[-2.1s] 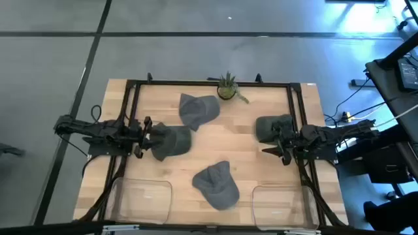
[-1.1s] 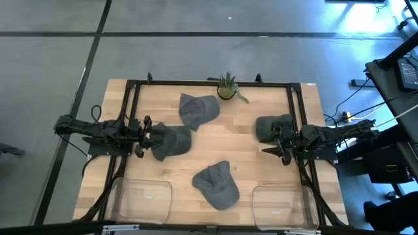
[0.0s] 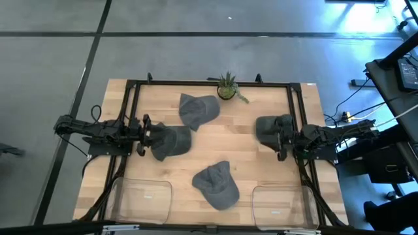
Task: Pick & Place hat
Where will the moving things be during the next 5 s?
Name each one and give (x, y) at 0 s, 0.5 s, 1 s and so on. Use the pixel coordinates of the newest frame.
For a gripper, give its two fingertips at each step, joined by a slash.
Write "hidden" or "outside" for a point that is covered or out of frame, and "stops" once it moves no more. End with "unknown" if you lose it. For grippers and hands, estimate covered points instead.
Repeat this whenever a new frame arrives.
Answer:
dark green cap: (274, 130) (274, 130) (274, 130) (274, 130) (274, 130) (274, 130) (273, 125) (251, 110) (230, 108) (226, 115) (226, 119)
robot's left gripper: (165, 130)/(164, 137) (165, 126)/(164, 134) (165, 126)/(164, 134) (165, 126)/(164, 134) (165, 126)/(164, 134) (165, 126)/(164, 134) (165, 126)/(164, 133) (170, 122)/(170, 128) (198, 117)/(200, 121) (206, 122)/(208, 127) (206, 121)/(208, 126)
robot's right gripper: (260, 143)/(259, 134) (259, 141)/(260, 129) (259, 131)/(262, 121) (269, 131)/(275, 123) (272, 135)/(280, 129) (274, 136)/(282, 131) (277, 133)/(278, 133) (255, 116)/(255, 116) (236, 114)/(236, 114) (235, 121)/(235, 120) (233, 125)/(233, 125)

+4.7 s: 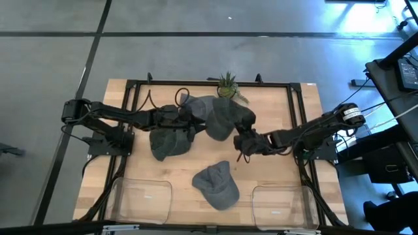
dark green cap: (227, 118) (225, 119) (223, 120) (222, 120) (223, 121) (225, 125) (226, 131) (227, 133) (227, 128) (242, 135) (256, 148)
robot's left gripper: (206, 121)/(208, 127) (206, 122)/(208, 126) (209, 124)/(210, 128) (211, 128)/(211, 128) (211, 128)/(211, 128) (209, 134)/(209, 135) (209, 139)/(209, 139) (209, 138)/(209, 139) (210, 130)/(210, 132) (209, 127)/(209, 133) (208, 127)/(208, 133)
robot's right gripper: (235, 124)/(235, 124) (232, 125)/(232, 125) (228, 125)/(228, 125) (227, 126)/(227, 126) (228, 132)/(231, 123) (238, 135)/(241, 122) (234, 130)/(237, 117) (234, 126)/(235, 124) (237, 125)/(237, 124) (249, 129)/(249, 128) (259, 141)/(259, 140)

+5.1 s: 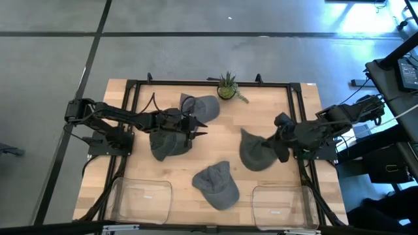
dark green cap: (259, 151) (273, 176) (288, 202) (280, 203) stops
robot's left gripper: (208, 127)/(207, 133) (208, 127)/(208, 133) (210, 125)/(210, 131) (210, 125)/(210, 131) (210, 125)/(210, 130) (210, 125)/(210, 130) (210, 125)/(210, 130) (210, 125)/(210, 131) (207, 128)/(207, 133) (205, 130)/(205, 135) (196, 126)/(199, 133)
robot's right gripper: (262, 146)/(262, 145) (288, 171)/(289, 170) (290, 200)/(291, 200) (286, 195)/(287, 193) (291, 193)/(292, 191) (292, 194)/(295, 188) (288, 193)/(293, 182) (268, 180)/(272, 167) (243, 170)/(242, 157) (241, 164)/(238, 152) (239, 153)/(237, 141)

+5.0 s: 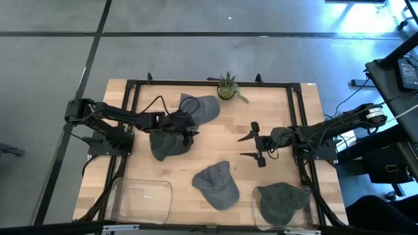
gray cap: (217, 185) (217, 185) (217, 185) (217, 185) (215, 183) (213, 181) (209, 178) (189, 177) (159, 178) (148, 187) (143, 192)
robot's left gripper: (196, 126)/(199, 133) (201, 141)/(201, 148) (204, 148)/(205, 157) (215, 162)/(214, 170) (213, 170)/(213, 178) (211, 168)/(210, 174) (206, 172)/(206, 172) (188, 169)/(188, 169) (153, 167)/(153, 167) (138, 181)/(138, 181) (139, 189)/(139, 190)
robot's right gripper: (239, 153)/(237, 141) (238, 149)/(237, 137) (238, 146)/(237, 134) (238, 146)/(237, 134) (238, 146)/(238, 135) (238, 146)/(238, 135) (238, 146)/(238, 135) (239, 147)/(238, 135) (239, 142)/(240, 131) stops

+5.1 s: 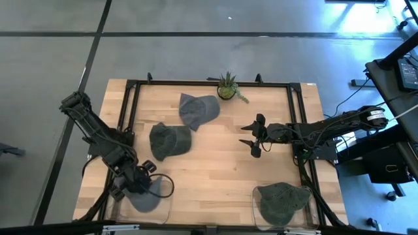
dark green cap: (170, 141) (170, 141) (170, 141) (170, 141) (170, 141) (170, 141) (170, 141) (169, 141) (169, 140) (175, 137) (193, 128)
robot's left gripper: (140, 190)/(139, 191) (148, 187)/(147, 188) (145, 179)/(142, 180) (149, 174)/(143, 180) (167, 148)/(165, 156) (165, 129)/(169, 134) (160, 127)/(166, 131) (157, 130)/(165, 133) (158, 130)/(162, 133) (169, 130)/(170, 130) (188, 123)/(188, 123)

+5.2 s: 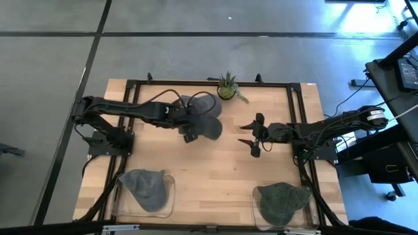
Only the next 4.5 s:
dark green cap: (201, 125) (214, 133) (218, 132) (219, 136) (220, 134) (226, 134) (236, 143) (233, 149) (230, 149) (227, 148)
robot's left gripper: (195, 120)/(195, 121) (207, 124)/(207, 124) (217, 124)/(217, 124) (217, 125)/(217, 125) (217, 124)/(217, 125) (216, 119)/(216, 122) (214, 119)/(214, 123) (212, 126)/(212, 129) (209, 127)/(209, 134) (211, 131)/(210, 138)
robot's right gripper: (238, 139)/(240, 128) (235, 131)/(238, 119) (221, 131)/(223, 118) (217, 130)/(219, 119) (219, 125)/(219, 124) (228, 128)/(229, 128) (242, 138)/(242, 138) (237, 145)/(237, 145) (234, 144)/(234, 144) (230, 144)/(230, 143)

